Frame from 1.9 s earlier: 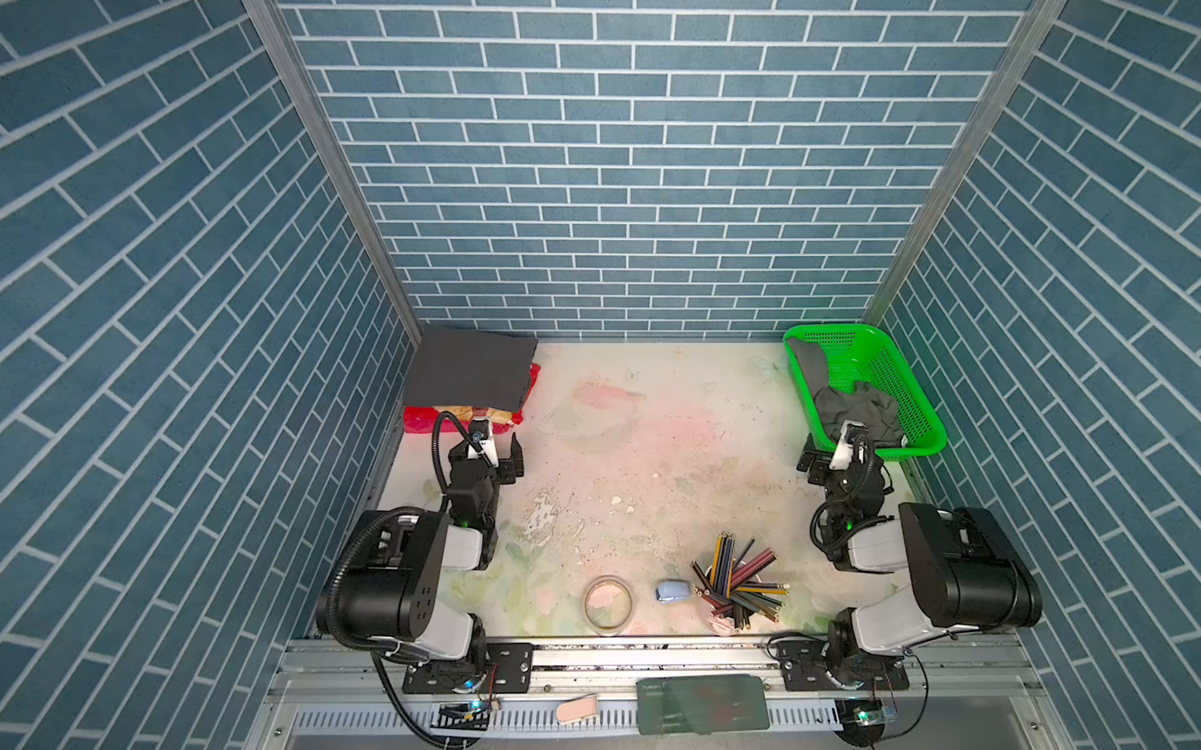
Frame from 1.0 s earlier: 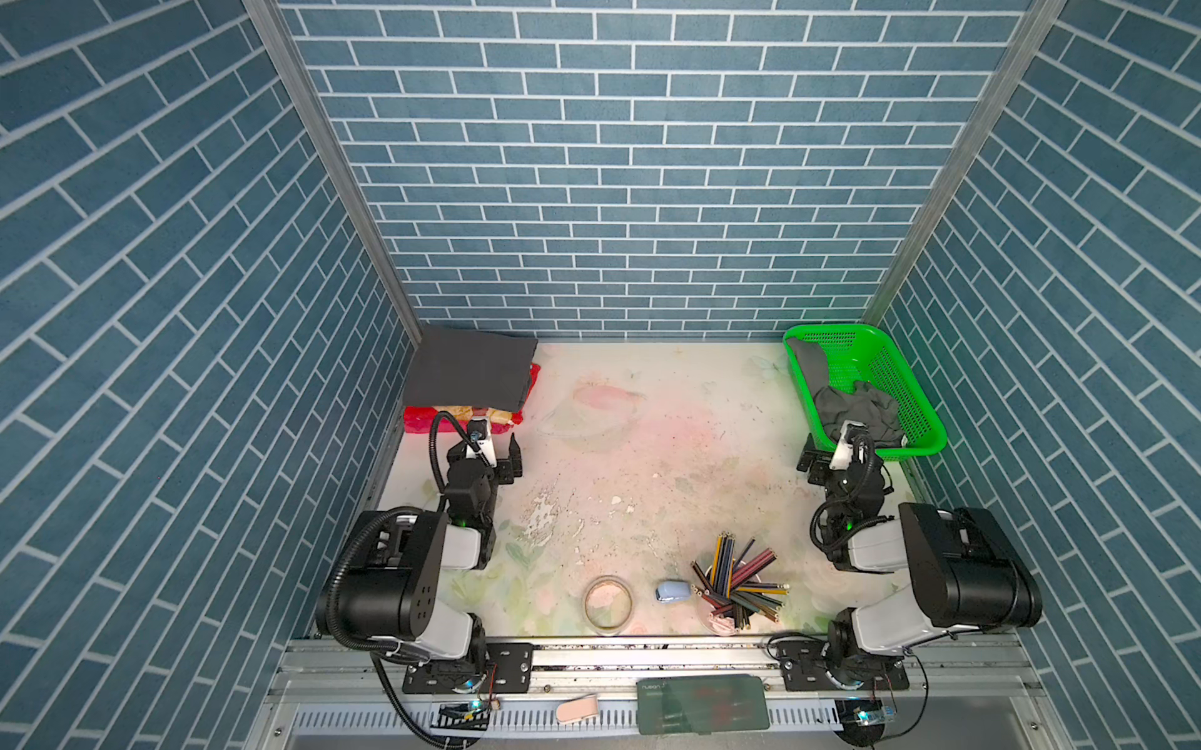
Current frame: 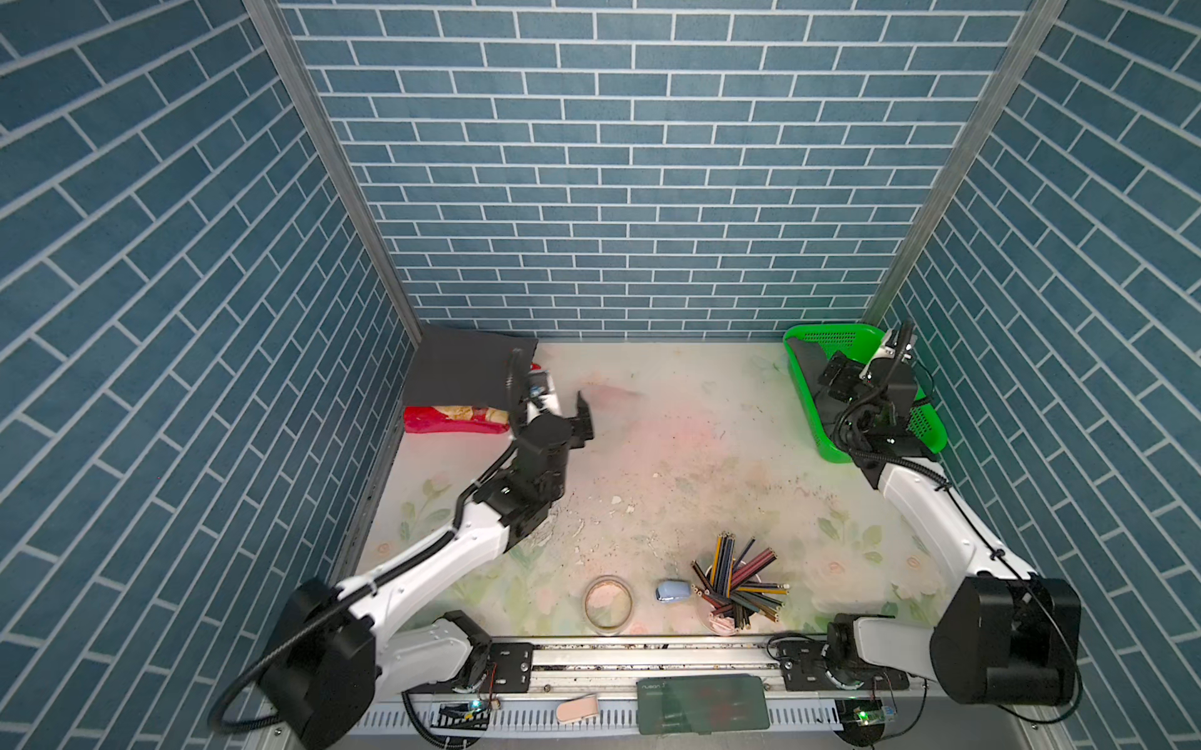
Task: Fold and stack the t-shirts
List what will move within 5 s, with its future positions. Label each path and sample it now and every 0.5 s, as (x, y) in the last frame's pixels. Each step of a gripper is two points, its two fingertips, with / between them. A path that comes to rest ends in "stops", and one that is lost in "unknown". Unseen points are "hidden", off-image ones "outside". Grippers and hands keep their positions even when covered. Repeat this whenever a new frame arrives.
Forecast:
gray t-shirt: (852, 405) (852, 405) (852, 405) (852, 375) (715, 372) (654, 390) (649, 408) (644, 426) (756, 340) (725, 420) (717, 429)
robot's left gripper: (530, 404)/(574, 397) (674, 370)/(715, 389) (692, 379)/(732, 400) (667, 365)/(710, 380) (574, 351)/(615, 348) (563, 388)/(598, 380) (582, 419)/(614, 408) (587, 420)/(619, 409) (596, 355)/(628, 348) (557, 383)/(588, 372) (562, 401)/(592, 388)
robot's right gripper: (840, 354)/(889, 374) (844, 380)/(877, 398) (836, 422)/(841, 424) (852, 334)/(853, 334) (735, 247)/(736, 247) (717, 394)/(748, 399) (685, 423)/(708, 422) (712, 382)/(713, 382) (780, 218)/(782, 218) (631, 344)/(636, 344) (678, 371)/(711, 370)

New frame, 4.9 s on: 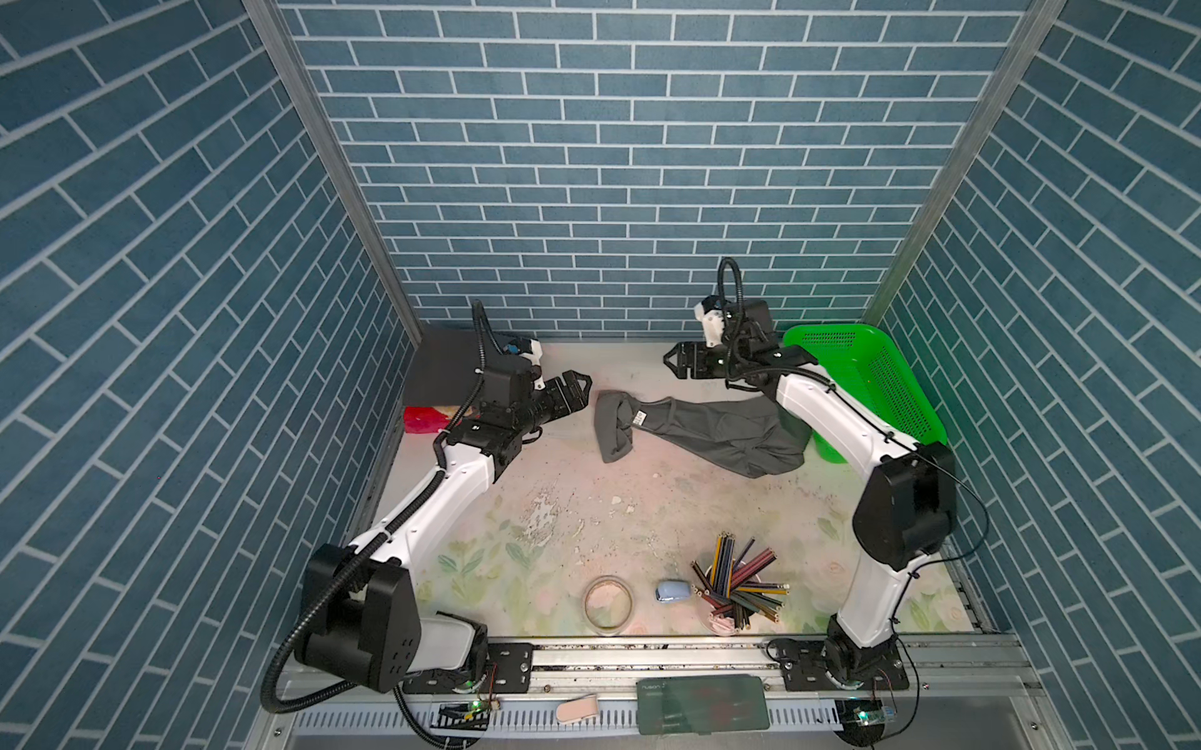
gray t-shirt: (717, 429) (717, 429) (715, 429) (713, 429) (698, 398) (687, 409) (679, 429) (678, 431) (667, 431) stops
robot's left gripper: (557, 393)/(588, 381) (596, 424)/(626, 414) (617, 423)/(648, 416) (622, 427)/(654, 421) (615, 391)/(647, 385) (572, 406)/(601, 395) (591, 422)/(620, 410) (604, 431)/(634, 420) (583, 434)/(612, 420) (591, 467)/(615, 448) (634, 486)/(652, 470)
robot's right gripper: (662, 360)/(694, 359) (696, 432)/(729, 428) (740, 450)/(777, 450) (742, 438)/(743, 438) (716, 327)/(717, 327) (689, 424)/(690, 423) (708, 437)/(741, 434) (699, 452)/(720, 452) (657, 449)/(657, 449) (652, 444)/(678, 441) (693, 443)/(723, 447)

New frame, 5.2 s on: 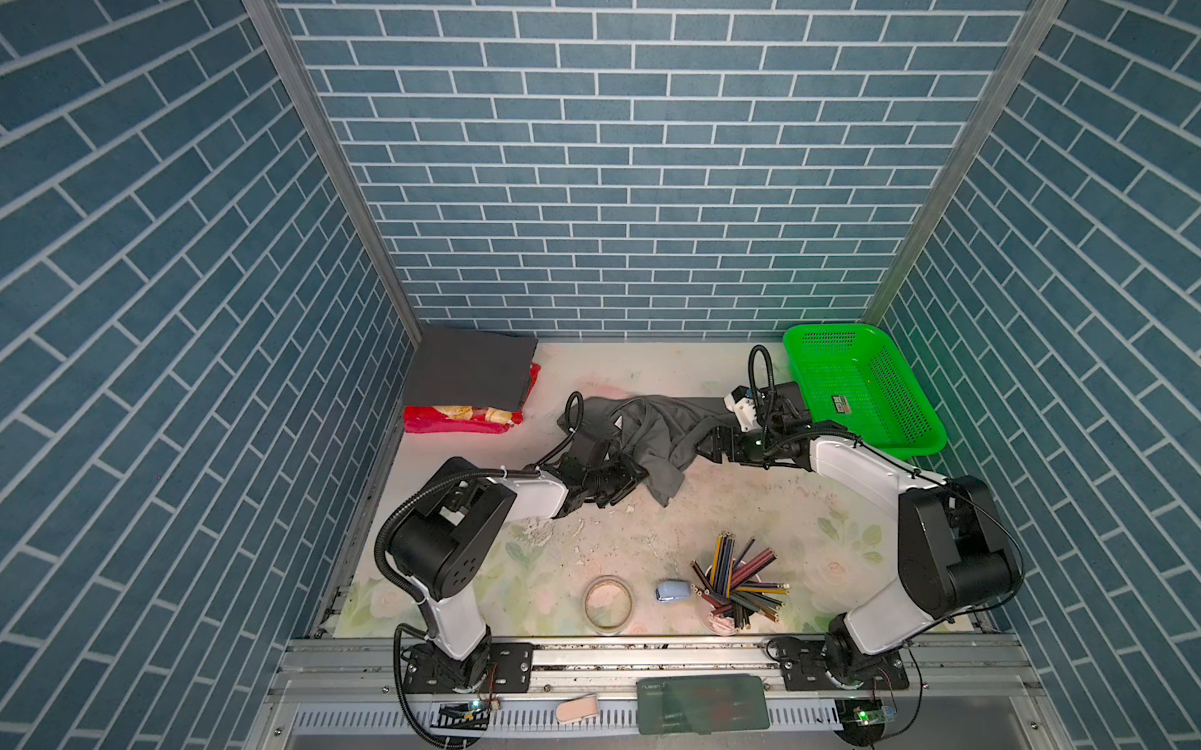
gray t-shirt: (662, 433) (662, 433) (658, 433) (655, 433) (646, 433) (632, 421) (638, 412) (638, 413) (642, 418) (651, 432) (657, 441)
robot's left gripper: (638, 483)/(649, 472) (637, 457)/(637, 457) (569, 448)/(569, 447) (550, 443)/(550, 442) (534, 444)/(534, 444) (510, 402)/(510, 401) (522, 407)/(522, 406) (522, 407)/(522, 406) (518, 406)/(518, 406) (518, 416)/(518, 415) (533, 432)/(533, 431)
robot's right gripper: (697, 448)/(726, 453) (701, 446)/(730, 450) (700, 448)/(730, 454) (733, 456)/(767, 466) (748, 463)/(771, 470) (758, 377)/(760, 378) (738, 405)/(768, 413) (729, 409)/(750, 415) (733, 367)/(734, 367) (760, 435)/(761, 435) (743, 463)/(772, 470)

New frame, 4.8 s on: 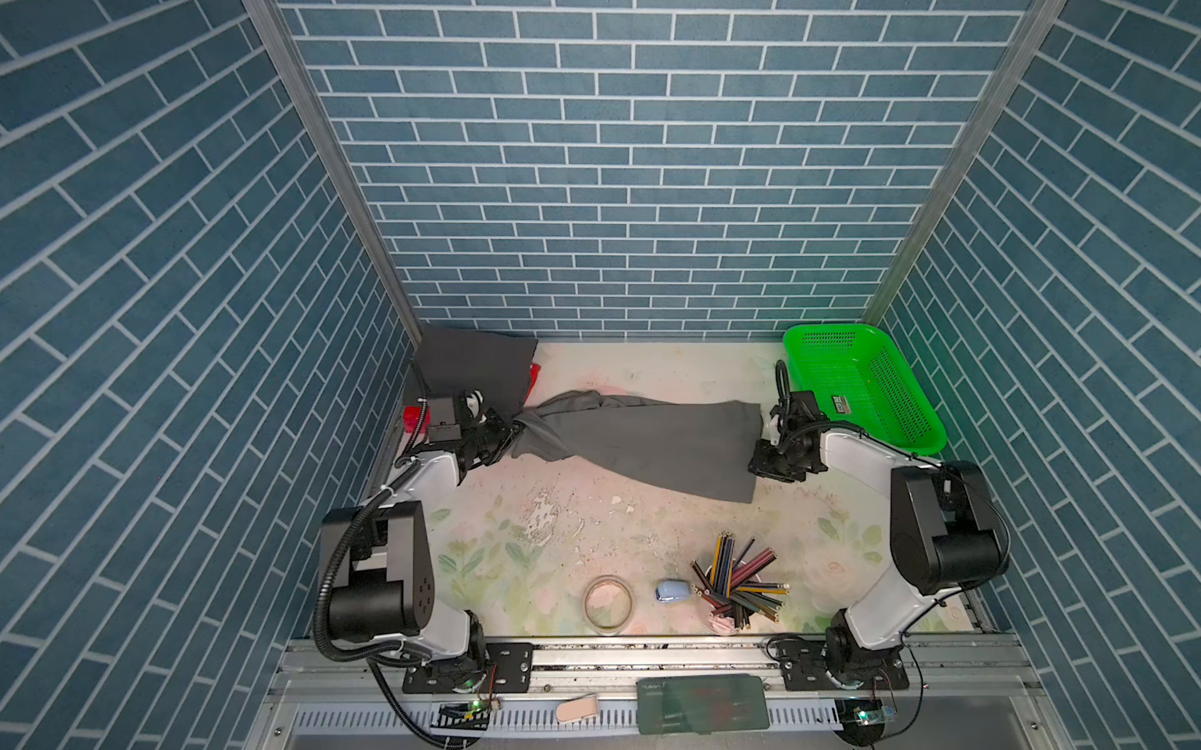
gray t-shirt: (657, 441) (657, 437) (658, 425) (659, 418) stops
robot's left gripper: (524, 425)/(525, 424) (540, 436)/(540, 435) (544, 438)/(545, 437) (562, 430)/(562, 430) (564, 433)/(564, 433) (564, 434)/(564, 434) (564, 432)/(564, 431) (550, 434)/(551, 433) (561, 444)/(562, 444) (548, 443)/(562, 425) (549, 464)/(564, 450)
robot's right gripper: (749, 468)/(763, 472) (737, 428)/(764, 434) (737, 396)/(739, 396) (733, 393)/(766, 401) (736, 453)/(763, 470) (738, 440)/(751, 456) (748, 442)/(749, 442) (789, 398)/(790, 398) (771, 409)/(772, 410) (758, 400)/(759, 400) (756, 412)/(757, 412)

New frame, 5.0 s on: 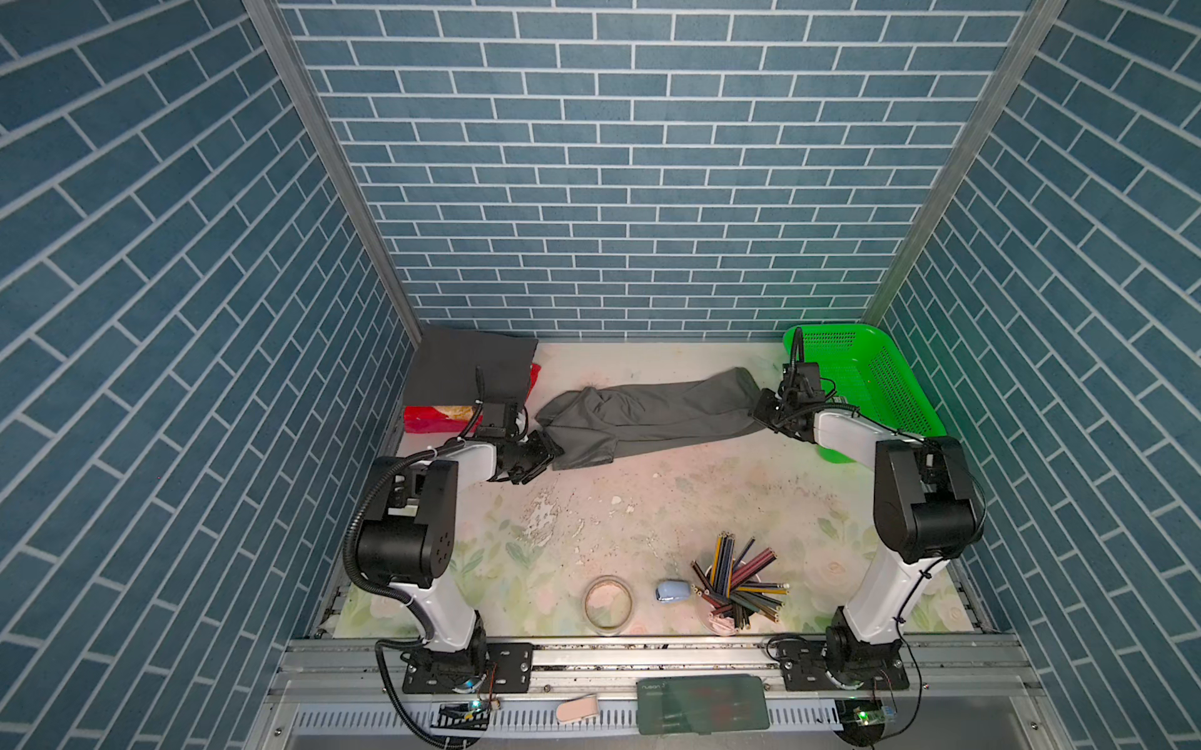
robot's left gripper: (549, 464)/(564, 450) (565, 461)/(568, 459) (573, 437)/(574, 436) (621, 491)/(621, 491) (584, 504)/(606, 484) (587, 500)/(603, 486) (600, 491)/(605, 489) (600, 487)/(601, 487) (596, 494)/(597, 494) (592, 501)/(609, 499) (597, 499)/(624, 497)

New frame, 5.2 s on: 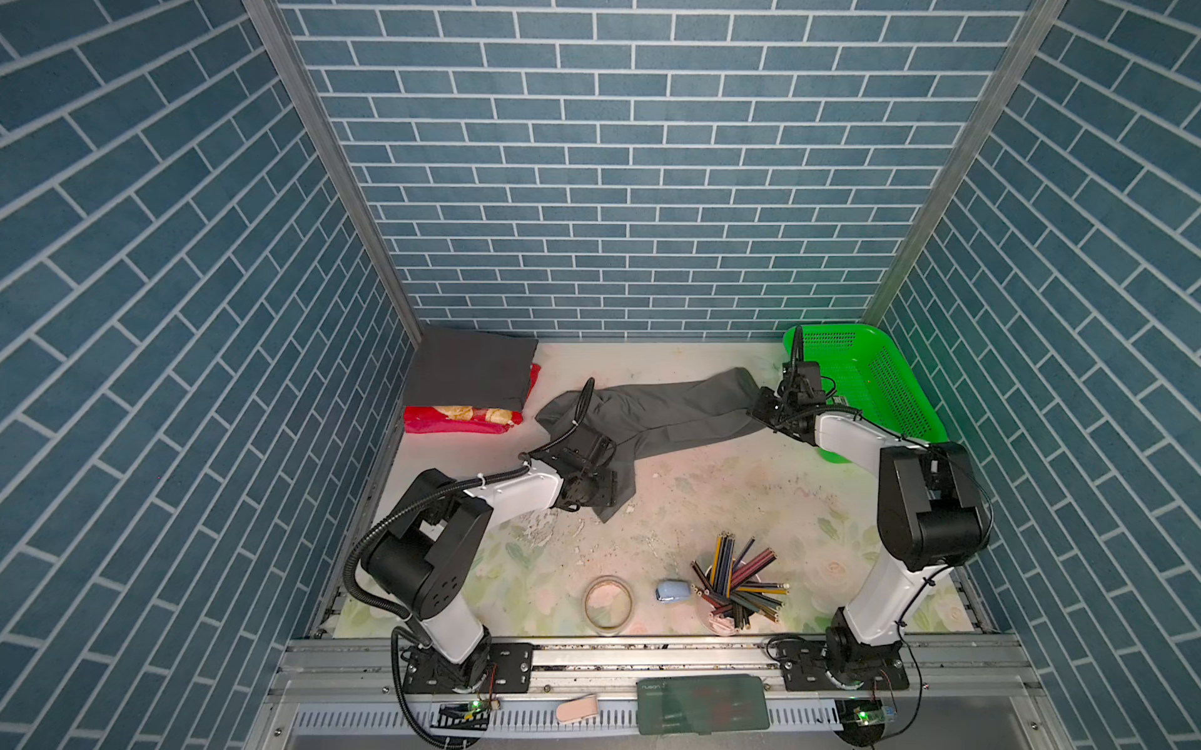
gray t-shirt: (642, 426) (642, 426) (648, 413) (641, 378) (646, 333) (657, 311) (637, 384) (642, 452) stops
robot's left gripper: (587, 491)/(617, 491) (603, 491)/(604, 491) (593, 443)/(594, 442) (539, 325)/(540, 324) (496, 243)/(497, 242) (395, 168)/(396, 168) (498, 268)/(499, 267) (564, 358)/(565, 358) (566, 339)/(567, 338) (564, 342)/(564, 341) (566, 350)/(567, 350)
robot's right gripper: (753, 407)/(754, 407) (754, 406)/(754, 406) (759, 392)/(760, 392) (777, 334)/(777, 334) (824, 249)/(824, 249) (908, 193)/(909, 193) (799, 285)/(799, 285) (764, 375)/(764, 375) (760, 364)/(761, 364) (747, 360)/(748, 360) (740, 369)/(745, 371)

